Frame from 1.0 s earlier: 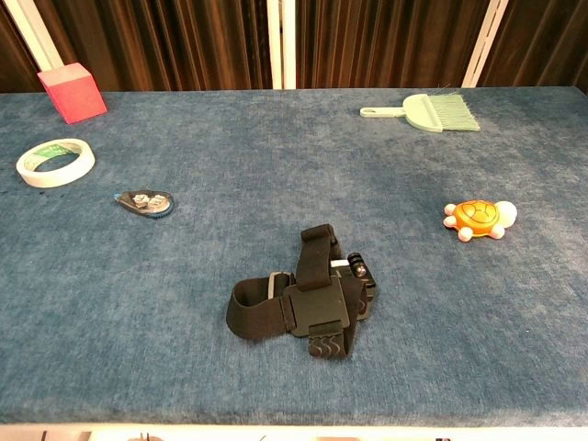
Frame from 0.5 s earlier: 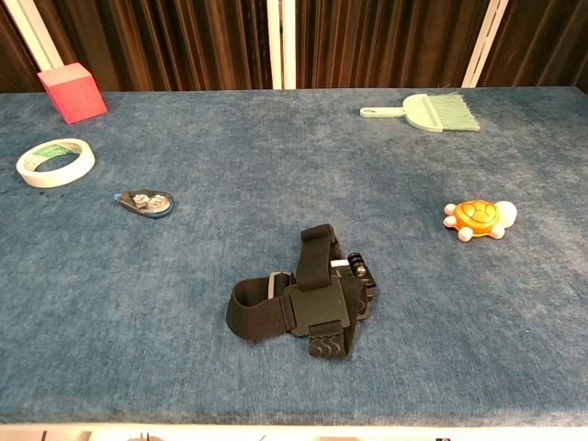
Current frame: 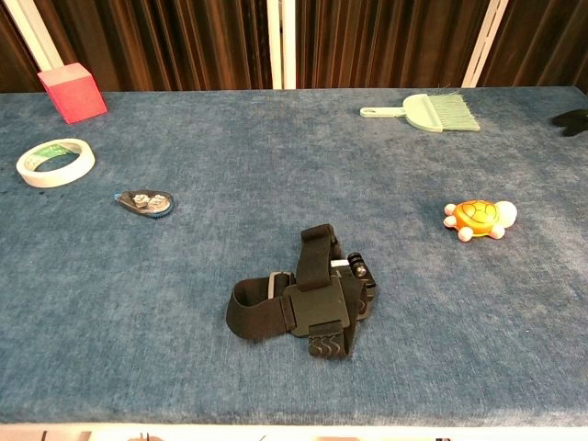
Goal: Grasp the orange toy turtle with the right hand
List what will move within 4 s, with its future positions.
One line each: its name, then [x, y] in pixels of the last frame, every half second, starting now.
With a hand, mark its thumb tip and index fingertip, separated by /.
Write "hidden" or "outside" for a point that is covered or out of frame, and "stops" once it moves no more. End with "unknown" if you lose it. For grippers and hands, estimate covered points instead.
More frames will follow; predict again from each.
orange toy turtle: [480, 220] [480, 220] [478, 220] [471, 218] [469, 217] [471, 217] [467, 212] [464, 207] [469, 209]
right robot hand: [586, 191]/[551, 120] [509, 216]/[468, 156] [492, 223]/[460, 185] [475, 221]/[457, 198] [470, 219]/[458, 201] [480, 221]/[451, 180] [477, 219]/[450, 180] [469, 213]/[456, 191] [474, 214]/[461, 193]

